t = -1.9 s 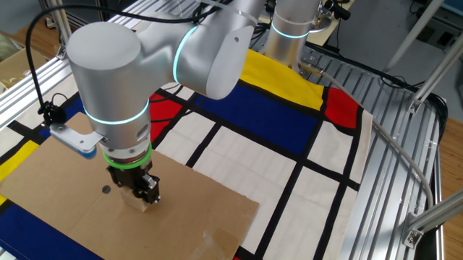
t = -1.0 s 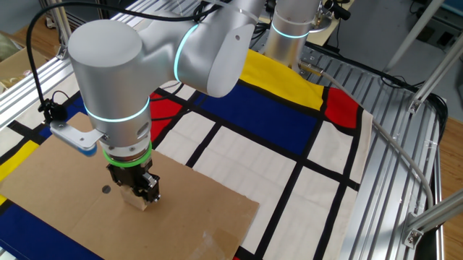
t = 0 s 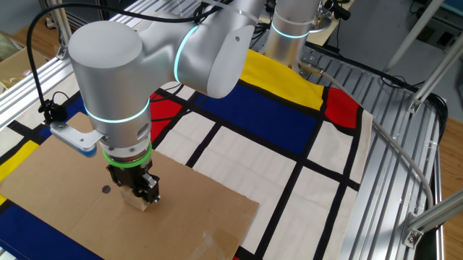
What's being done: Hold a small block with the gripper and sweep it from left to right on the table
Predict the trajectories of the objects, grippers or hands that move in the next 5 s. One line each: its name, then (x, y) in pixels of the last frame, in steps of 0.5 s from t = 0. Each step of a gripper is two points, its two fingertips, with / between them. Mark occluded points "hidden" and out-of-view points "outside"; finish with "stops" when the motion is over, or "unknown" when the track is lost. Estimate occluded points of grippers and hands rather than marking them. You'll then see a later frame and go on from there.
small wooden block: (136, 195) (136, 195) (137, 196) (138, 197) (139, 198) (141, 199) (142, 199) (144, 200) (146, 201) stops
gripper: (147, 202)/(129, 191) (147, 202)/(129, 191) (148, 203)/(130, 192) (150, 204)/(131, 192) (151, 205)/(132, 193) (152, 206)/(134, 194) (153, 206)/(135, 194) (155, 207)/(138, 194) (157, 207)/(140, 194) stops

